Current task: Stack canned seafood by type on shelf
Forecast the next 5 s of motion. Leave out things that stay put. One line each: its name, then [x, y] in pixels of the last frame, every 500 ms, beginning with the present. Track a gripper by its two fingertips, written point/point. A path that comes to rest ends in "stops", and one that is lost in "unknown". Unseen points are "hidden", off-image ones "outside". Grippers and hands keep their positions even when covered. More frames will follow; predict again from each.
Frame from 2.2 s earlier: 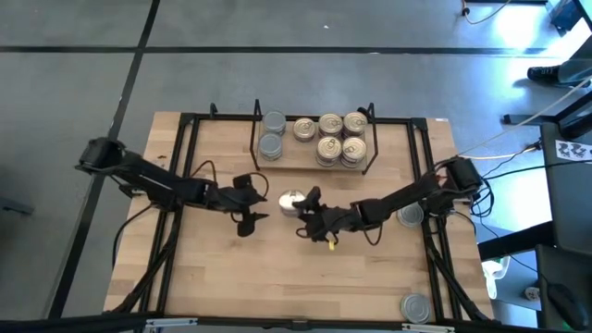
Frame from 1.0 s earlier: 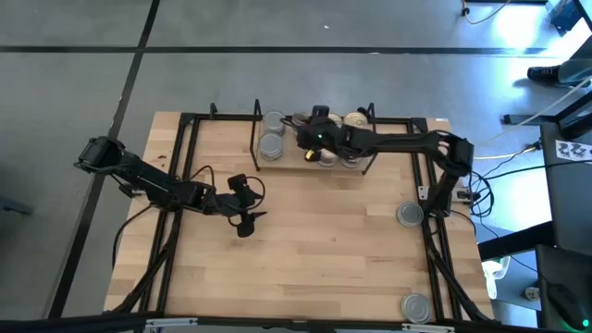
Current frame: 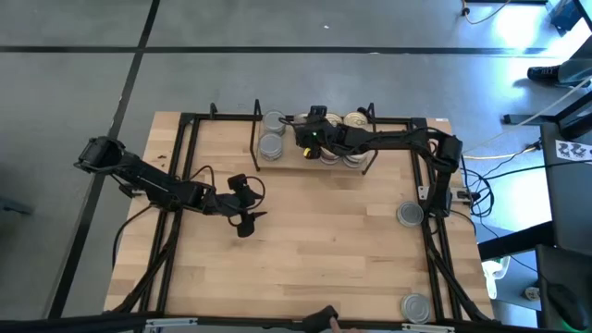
robot's right gripper: [302, 133]/[305, 117] [299, 133]/[302, 115] [298, 139]/[300, 121] [300, 132]/[303, 115] [293, 145]/[295, 126] [342, 205]/[345, 184] [387, 214]/[393, 196] [406, 214]/[410, 206] [406, 216]/[408, 209] [365, 221]/[366, 214] [324, 221]/[326, 214]

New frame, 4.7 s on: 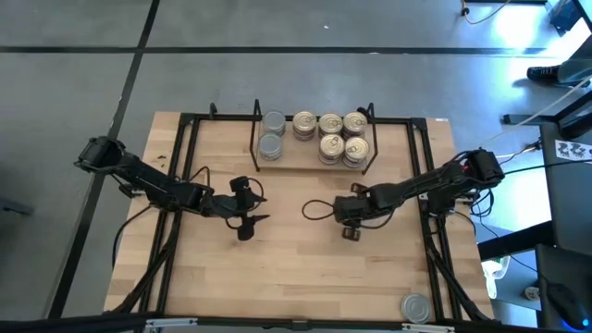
silver can: hidden hidden [304, 219] [304, 220] [304, 220] [301, 219] [300, 219] [298, 218] [295, 217] [293, 215] [292, 213]
robot's left gripper: [267, 201]/[269, 215] [268, 196]/[272, 209] [285, 204]/[287, 219] [302, 214]/[302, 223] [299, 216]/[299, 223] [294, 216]/[294, 223] [293, 216]/[293, 223] [290, 215]/[290, 222] stops
robot's right gripper: [345, 219]/[346, 213] [311, 223]/[311, 216] [308, 224]/[308, 217] [318, 223]/[318, 216] [318, 223]/[318, 216] [316, 226]/[315, 218] [312, 232]/[308, 212] [306, 231]/[300, 216] [305, 227]/[298, 214] [301, 224]/[293, 214] [298, 220]/[295, 214]

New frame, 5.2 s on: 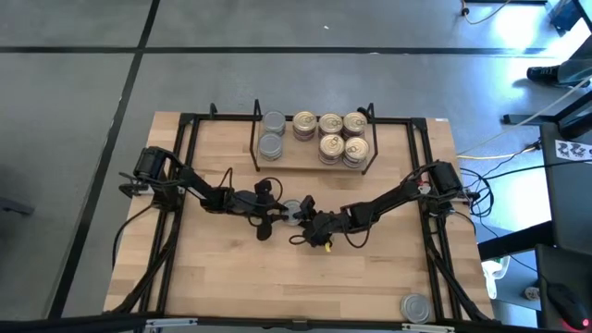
robot's left gripper: [287, 213]/[288, 220] [281, 213]/[281, 220] [281, 200]/[281, 207] [280, 189]/[281, 196] [288, 195]/[289, 201] [289, 198]/[290, 204] [283, 197]/[284, 204] [283, 198]/[284, 205] [283, 202]/[283, 209] [283, 205]/[283, 212] [288, 208]/[288, 215]

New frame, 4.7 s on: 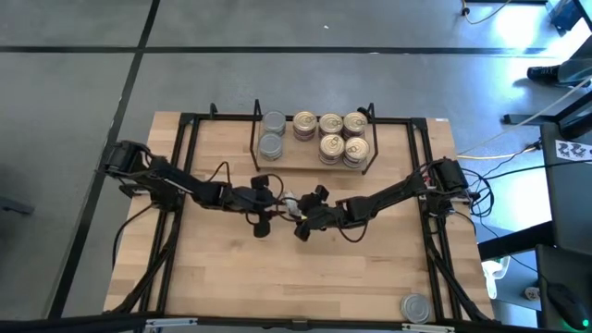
silver can: [290, 204] [290, 203] [289, 202] [289, 202] [293, 178] [297, 157] stops
robot's left gripper: [285, 204]/[285, 211] [291, 208]/[291, 216] [286, 214]/[286, 221] [274, 221]/[274, 228] [267, 227]/[267, 234] [267, 226]/[267, 234] [267, 226]/[267, 234] [267, 226]/[267, 234] [271, 227]/[271, 235] stops
robot's right gripper: [289, 214]/[296, 202] [290, 211]/[296, 199] [291, 205]/[298, 193] [293, 203]/[296, 195] [294, 185]/[297, 176] [300, 159]/[302, 152] [301, 156]/[304, 147] [300, 168]/[303, 151] [325, 223]/[325, 203] [368, 275]/[370, 261] [414, 310]/[418, 304]

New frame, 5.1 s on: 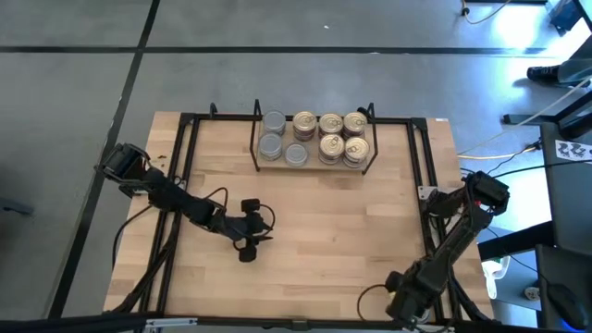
silver can: [415, 308] [389, 288] hidden [325, 221] stops
robot's left gripper: [273, 230]/[273, 237] [273, 230]/[273, 237] [273, 229]/[273, 237] [275, 227]/[275, 234] [285, 212]/[286, 227] [309, 204]/[312, 220] [320, 209]/[321, 223] [318, 211]/[319, 224] [315, 210]/[315, 222] [315, 211]/[316, 223] [314, 219]/[314, 220]
robot's right gripper: [417, 311]/[420, 305] [382, 280]/[385, 275] [342, 232]/[345, 227] [319, 217]/[321, 211] [348, 222]/[350, 216] [352, 228]/[352, 222] [349, 224]/[350, 218] [349, 222]/[350, 216] [347, 226]/[350, 213] [342, 228]/[344, 211] [341, 225]/[343, 209]

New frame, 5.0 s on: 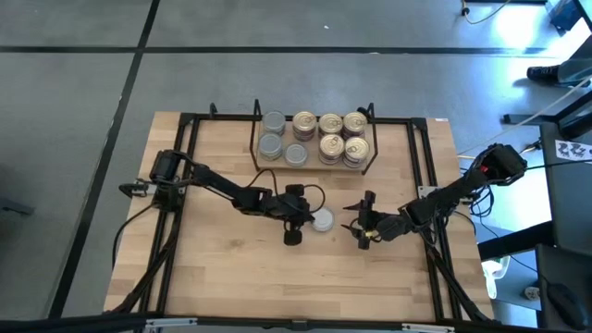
silver can: [322, 219] [322, 218] [320, 218] [319, 217] [318, 216] [318, 213] [317, 211] [313, 200] [305, 184] [300, 161] [298, 148]
robot's left gripper: [314, 219]/[314, 220] [313, 217]/[313, 217] [308, 216]/[308, 216] [308, 215]/[308, 216] [308, 215]/[308, 215] [308, 215]/[308, 215] [308, 215]/[308, 215] [308, 212]/[308, 212] [280, 208]/[280, 208] [263, 213]/[263, 213] [261, 212]/[261, 212]
robot's right gripper: [341, 225]/[343, 209] [340, 228]/[341, 212] [330, 232]/[328, 218] [329, 229]/[324, 218] [329, 225]/[323, 216] [325, 221]/[319, 212] [320, 215]/[316, 205] [319, 214]/[317, 208] [312, 202]/[312, 195] [298, 162]/[300, 154] [297, 148]/[299, 141]

